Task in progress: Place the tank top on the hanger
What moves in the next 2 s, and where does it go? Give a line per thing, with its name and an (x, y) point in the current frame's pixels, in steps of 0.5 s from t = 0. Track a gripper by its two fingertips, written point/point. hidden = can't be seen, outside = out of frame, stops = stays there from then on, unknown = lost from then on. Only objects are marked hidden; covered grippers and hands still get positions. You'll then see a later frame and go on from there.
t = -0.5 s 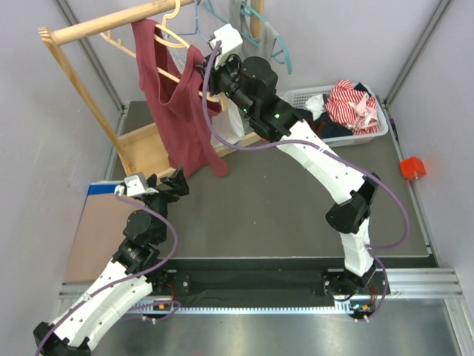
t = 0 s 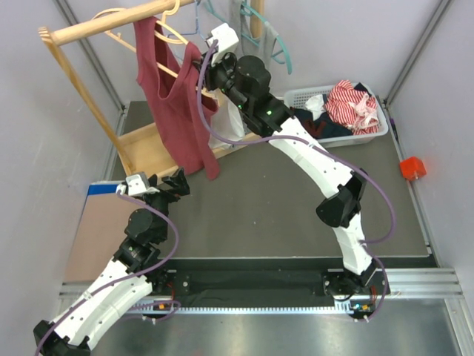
maroon tank top: (178, 106) (179, 106) (183, 107) (188, 108) (190, 109)
light wooden hanger: (166, 51) (169, 51) (178, 53) (184, 58) (187, 60)
robot's right gripper: (194, 61)/(199, 59) (196, 64)/(200, 62) (191, 75)/(211, 63) (209, 95)/(238, 73) (284, 158)/(312, 149)

